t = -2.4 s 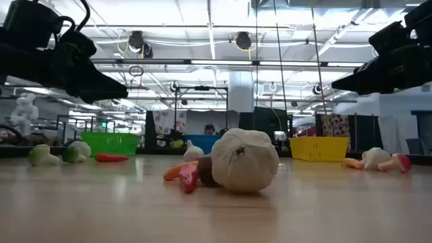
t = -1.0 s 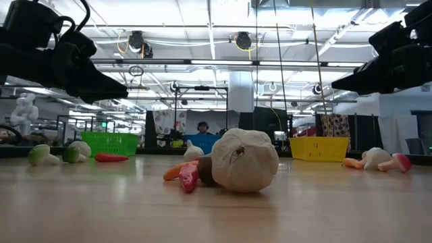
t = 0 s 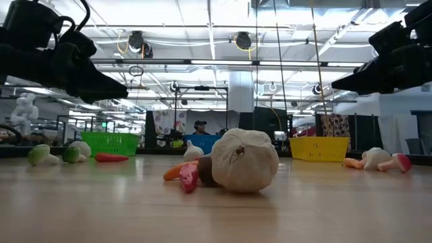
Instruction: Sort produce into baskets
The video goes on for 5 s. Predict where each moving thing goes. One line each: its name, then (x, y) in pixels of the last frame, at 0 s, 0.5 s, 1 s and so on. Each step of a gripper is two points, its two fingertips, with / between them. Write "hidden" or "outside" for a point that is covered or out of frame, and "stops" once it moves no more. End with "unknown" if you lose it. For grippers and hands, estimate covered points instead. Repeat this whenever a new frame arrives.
robot's left gripper: (128, 95)/(126, 91) (128, 95)/(126, 91) (128, 95)/(126, 91) (128, 95)/(127, 88) (146, 76)/(143, 69) (172, 81)/(167, 76) (165, 102)/(155, 102) (89, 119)/(74, 116) (65, 130)/(43, 129) (51, 156)/(26, 159) (47, 162)/(22, 167)
robot's right gripper: (332, 87)/(331, 87) (332, 87)/(332, 87) (332, 87)/(332, 87) (328, 52)/(328, 52) (316, 43)/(316, 43) (269, 44)/(269, 45) (254, 62)/(253, 66) (255, 63)/(253, 66) (251, 64)/(250, 67) stops

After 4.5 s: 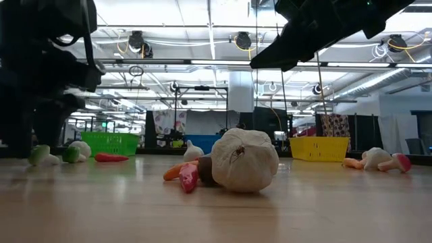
pale green-capped mushroom: (43, 156) (43, 156) (45, 156) (56, 145) (103, 94) hidden hidden hidden hidden hidden hidden
robot's left gripper: (51, 156)/(26, 159) (47, 162)/(22, 167) (45, 163)/(32, 166) (35, 163)/(26, 165) (101, 107)/(95, 108) (113, 101)/(113, 101) (115, 115)/(116, 117) (125, 112)/(125, 111) (165, 84)/(161, 75) (205, 90)/(198, 86) (235, 130)/(233, 134)

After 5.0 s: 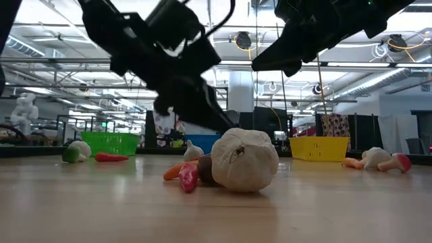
white garlic bulb with pointed stem: (194, 153) (190, 154) (187, 154) (185, 154) stops
robot's left gripper: (235, 130)/(233, 134) (243, 147)/(241, 153) (233, 155)/(231, 162) (231, 157)/(230, 163) (242, 143)/(242, 146) (186, 94)/(184, 94) (127, 107)/(126, 109) (119, 115)/(121, 119) (115, 109)/(117, 113) (145, 67)/(141, 60) (154, 48)/(146, 39)
robot's right gripper: (252, 66)/(251, 69) (253, 67)/(252, 71) (255, 71)/(254, 74) (255, 71)/(254, 74) (256, 72)/(255, 75) (258, 75)/(256, 78) (260, 77)/(258, 81) (260, 78)/(259, 81) (263, 72)/(262, 77) (326, 85)/(326, 94) (381, 82)/(383, 89)

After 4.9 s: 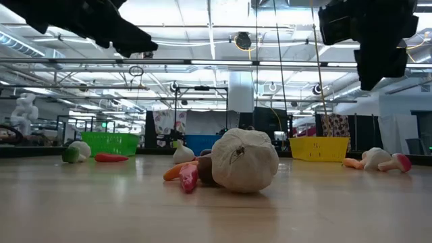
red-capped mushroom: (396, 163) (396, 163) (396, 163) (396, 163) (396, 163) (398, 163) (360, 130) (342, 113) (323, 96) (304, 80) (304, 80)
robot's left gripper: (157, 47)/(150, 39) (146, 53)/(135, 39) (153, 21)/(137, 6) (156, 18)/(141, 3) (157, 24)/(142, 8) (161, 33)/(147, 20) (174, 21)/(160, 6) (253, 20)/(245, 13) (298, 60)/(299, 59) (297, 66)/(299, 67) (297, 71)/(298, 71)
robot's right gripper: (368, 83)/(369, 90) outside (426, 103)/(431, 108) (396, 141)/(407, 141) (397, 169)/(414, 169) (406, 173)/(414, 173) (356, 131)/(358, 135) (303, 87)/(304, 94) stops

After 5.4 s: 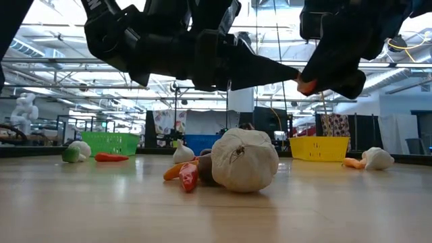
red-capped mushroom: (304, 81) (228, 92) (150, 95) (121, 95) hidden hidden hidden hidden hidden hidden hidden
robot's left gripper: (297, 73)/(297, 73) (219, 86)/(219, 87) (122, 87)/(122, 88) (117, 95)/(118, 97) (118, 101)/(120, 103) (133, 53)/(124, 39) outside outside outside outside outside
robot's right gripper: (302, 83)/(303, 95) (303, 88)/(304, 107) (293, 89)/(297, 104) (290, 86)/(293, 100) (287, 85)/(290, 98) (283, 65)/(288, 87) (283, 65)/(287, 87) (284, 67)/(285, 86) (274, 76)/(275, 89) (257, 74)/(260, 85) (254, 72)/(257, 82)

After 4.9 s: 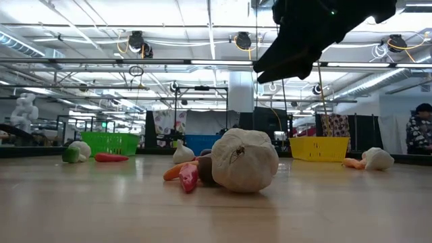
robot's left gripper: outside outside (24, 80)/(21, 80) (98, 85)/(98, 86) (108, 110)/(108, 111) (109, 116)/(111, 118) (103, 117)/(105, 118) (117, 101)/(111, 95) (114, 90)/(101, 89) (193, 71)/(185, 68) (219, 111)/(219, 114)
robot's right gripper: (254, 72)/(257, 82) (254, 72)/(257, 82) (253, 71)/(258, 82) (254, 71)/(258, 82) (263, 72)/(266, 85) (273, 66)/(275, 83) (277, 62)/(279, 80) (286, 71)/(290, 90) (286, 69)/(291, 89) (285, 71)/(289, 87) (291, 85)/(297, 98)

